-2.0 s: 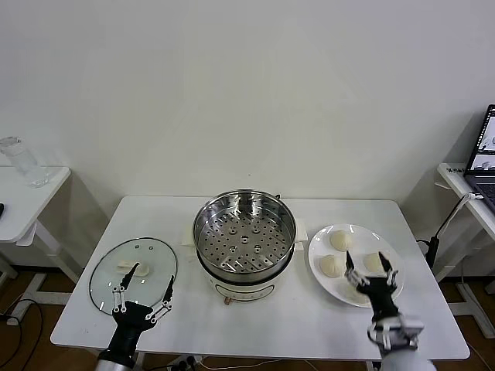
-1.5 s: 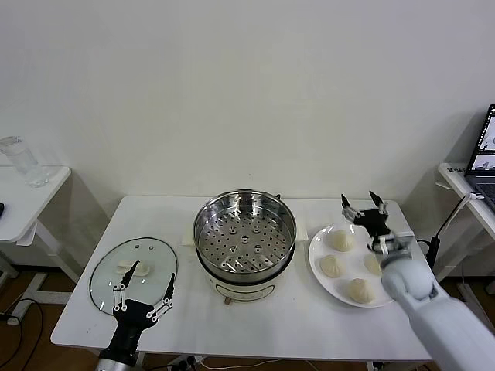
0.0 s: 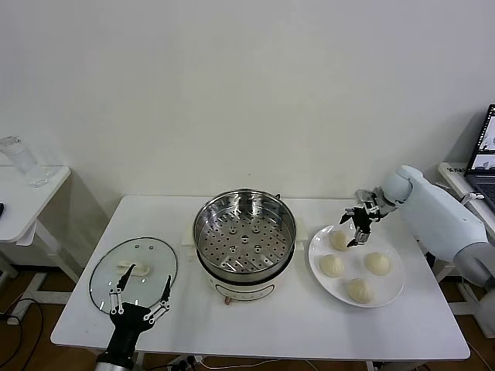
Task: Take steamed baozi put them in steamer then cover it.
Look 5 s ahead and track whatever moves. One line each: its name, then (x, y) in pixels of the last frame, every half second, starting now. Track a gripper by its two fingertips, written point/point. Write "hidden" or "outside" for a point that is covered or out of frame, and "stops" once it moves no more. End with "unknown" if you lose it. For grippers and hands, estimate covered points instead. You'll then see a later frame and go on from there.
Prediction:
white baozi: (341, 240) (342, 238) (343, 233) (319, 215) (278, 189) (254, 208) (246, 216) stops
robot's right gripper: (345, 225)/(352, 249) (343, 230)/(350, 251) (344, 226)/(351, 243) (310, 182)/(324, 199) (264, 188)/(285, 199) (245, 206)/(267, 213) (237, 213)/(259, 219) (238, 206)/(265, 214) (297, 182)/(317, 205) (333, 227)/(346, 253) (338, 250)/(349, 276)

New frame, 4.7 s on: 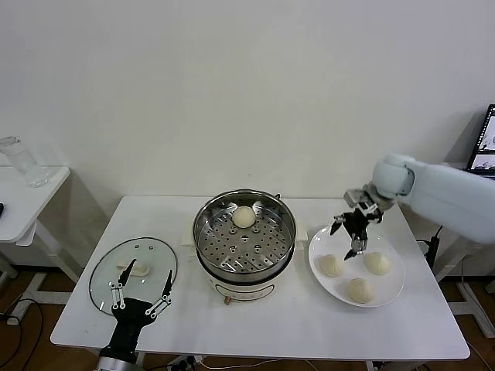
white baozi: (332, 266) (332, 266) (332, 266) (330, 265) (315, 229) (284, 206) (249, 220) (222, 235) (222, 237) stops
robot's left gripper: (133, 260)/(171, 270) (127, 257)/(165, 267) (124, 257)/(163, 266) (124, 255)/(163, 265) (127, 253)/(166, 264) (130, 251)/(169, 262) (131, 248)/(170, 259) (128, 246)/(167, 256) (123, 245)/(163, 255) stops
robot's right gripper: (336, 241)/(349, 267) (336, 252)/(346, 277) (332, 254)/(341, 279) (331, 255)/(338, 274) (324, 213)/(333, 233) (272, 197)/(283, 218) (235, 215)/(246, 235) (220, 225)/(231, 245) (217, 224)/(231, 249) (267, 200)/(282, 226) (343, 228)/(359, 254)

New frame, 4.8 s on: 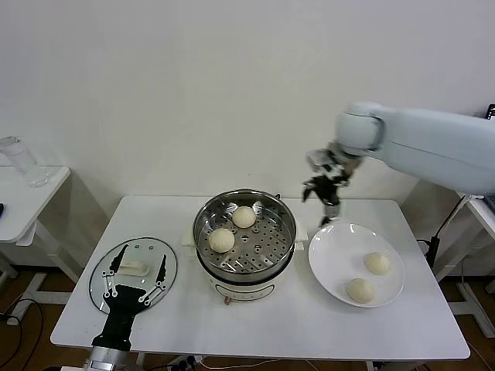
white baozi: (360, 290) (360, 290) (360, 290) (359, 291) (354, 272) (320, 228) (275, 219) (257, 236) (255, 246) (252, 256) (251, 258)
robot's left gripper: (124, 246)/(165, 255) (122, 250)/(162, 260) (121, 251)/(162, 260) (119, 249)/(160, 259) (119, 249)/(160, 258) (122, 248)/(163, 258) (118, 246)/(160, 256) (115, 245)/(157, 255) stops
robot's right gripper: (321, 209)/(337, 235) (357, 255)/(373, 281) (357, 273)/(374, 300) (355, 279)/(370, 305) (352, 270)/(365, 292) (311, 204)/(328, 224) (253, 219)/(279, 228) (246, 251)/(272, 251) (243, 264)/(269, 260) (239, 240)/(271, 239) (287, 184)/(314, 201)

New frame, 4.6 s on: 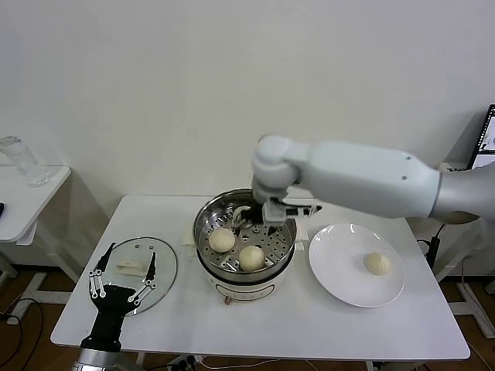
white baozi: (377, 264) (377, 264) (377, 264) (377, 264) (377, 264) (373, 255) (361, 233) (342, 215) (290, 214) (274, 223) (272, 232)
robot's left gripper: (112, 243)/(154, 253) (114, 243)/(157, 253) (115, 243)/(157, 253) (114, 244)/(156, 254) (114, 244)/(156, 254) (111, 243)/(153, 252) (109, 240)/(152, 249) (113, 237)/(155, 247) (111, 235)/(154, 245) (109, 235)/(153, 244) (106, 235)/(150, 244)
robot's right gripper: (241, 228)/(274, 230) (306, 180)/(331, 201) (371, 213)/(385, 239) (381, 237)/(392, 263) (380, 247)/(389, 272) (377, 252)/(385, 275) (374, 243)/(381, 262) (333, 194)/(341, 212) (281, 203)/(292, 222) (272, 216)/(284, 235) (270, 221)/(284, 242)

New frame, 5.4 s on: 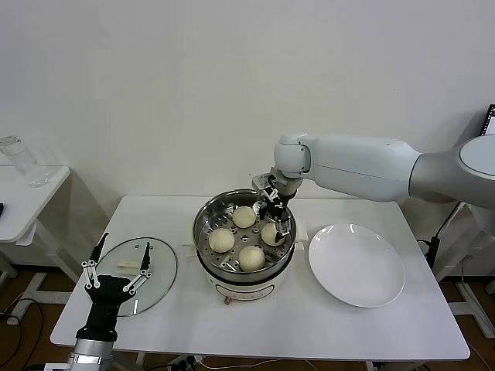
robot's left gripper: (104, 234)/(148, 242) (105, 228)/(149, 238) (106, 229)/(148, 239) (111, 231)/(145, 245) (120, 250)/(141, 266) (124, 264)/(139, 280) (119, 259)/(132, 275) (118, 252)/(131, 268) (122, 246)/(133, 262) (124, 241)/(135, 257) (131, 243)/(137, 253)
robot's right gripper: (263, 219)/(278, 242) (230, 174)/(233, 205) (282, 112)/(257, 136) (354, 161)/(321, 167) (376, 215)/(343, 214) (378, 231)/(344, 228) (378, 237)/(344, 235) (379, 241)/(345, 238) (384, 243)/(350, 241) (384, 244)/(350, 241) (389, 243)/(354, 240)

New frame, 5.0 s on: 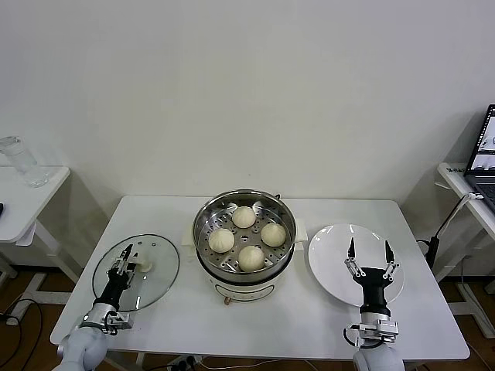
glass lid with white handle: (136, 272) (134, 272) (117, 240) (159, 207) (207, 216) (246, 223) (249, 227) (246, 229) stops
robot's left gripper: (131, 243)/(137, 253) (128, 248)/(130, 250) (109, 216)/(111, 218) (139, 178)/(142, 181) (206, 187)/(208, 190) (237, 192)/(239, 195) (245, 197)/(246, 200) (244, 199)/(244, 202) stops

